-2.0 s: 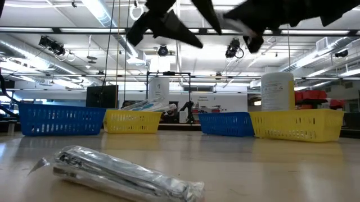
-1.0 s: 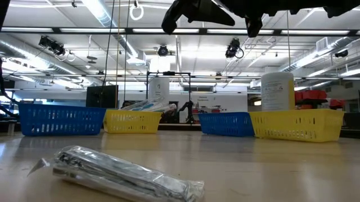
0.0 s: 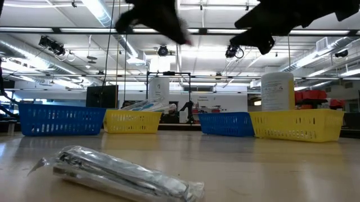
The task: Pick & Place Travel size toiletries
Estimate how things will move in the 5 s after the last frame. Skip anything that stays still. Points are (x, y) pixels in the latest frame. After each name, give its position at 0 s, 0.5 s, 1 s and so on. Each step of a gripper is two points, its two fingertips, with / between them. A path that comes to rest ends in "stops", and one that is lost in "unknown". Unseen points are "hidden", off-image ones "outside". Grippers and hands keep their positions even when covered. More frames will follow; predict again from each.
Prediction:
small white tube with red cap: (182, 31) (81, 52) (72, 82) hidden hidden hidden hidden hidden hidden hidden hidden
plastic-wrapped metal nail clipper: (124, 175) (124, 175) (124, 175) (124, 175) (124, 175) (124, 175) (124, 175) (124, 175) (117, 176) (168, 153) (233, 102)
robot's left gripper: (187, 42)/(187, 42) (64, 56)/(64, 56) (49, 82)/(49, 82) (45, 106)/(45, 107) (63, 91)/(63, 97) (146, 46)/(146, 40) (169, 28)/(166, 5) (124, 106)/(100, 92) (106, 170)/(63, 185) (145, 157)/(143, 159) (222, 109)/(228, 107)
robot's right gripper: (235, 25)/(230, 40) (238, 34)/(234, 48) (238, 35)/(234, 49) (239, 37)/(235, 50) (248, 51)/(242, 65) (251, 51)/(245, 66) (256, 48)/(249, 64) (263, 44)/(254, 61) (272, 40)/(261, 58) (270, 51)/(251, 63) (270, 78)/(248, 84)

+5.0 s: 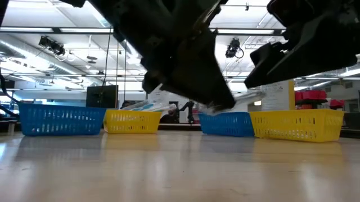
plastic-wrapped metal nail clipper: (233, 102) (247, 90) (251, 87) (252, 102) (272, 95) (286, 88) hidden hidden hidden hidden hidden
robot's left gripper: (222, 109)/(228, 107) (238, 96)/(244, 93) (241, 92)/(248, 89) (238, 91)/(250, 86) (234, 92)/(250, 85) (233, 91)/(248, 86) (233, 91)/(249, 85) (235, 90)/(250, 85) (240, 95)/(253, 90) (234, 20)/(244, 4) outside
robot's right gripper: (270, 78)/(248, 84) (266, 88)/(242, 91) (258, 87)/(249, 89) (259, 98)/(255, 99) (272, 81)/(270, 82) (291, 99)/(293, 100) (287, 116)/(291, 116) (260, 77)/(261, 85) (254, 49)/(251, 58) (278, 6)/(266, 18) outside

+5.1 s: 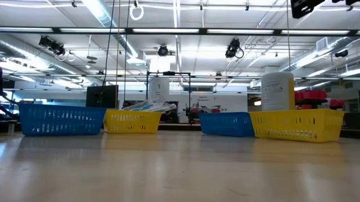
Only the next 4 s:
robot's left gripper: outside outside (116, 15)/(110, 4) (105, 14)/(98, 4) (95, 22)/(88, 13) (94, 38)/(87, 30) (95, 45)/(89, 38) stops
robot's right gripper: outside outside outside outside/(318, 11) (333, 12)/(315, 21) (337, 7)/(318, 19) (338, 11)/(318, 22) (336, 16)/(316, 27) (336, 15)/(316, 28)

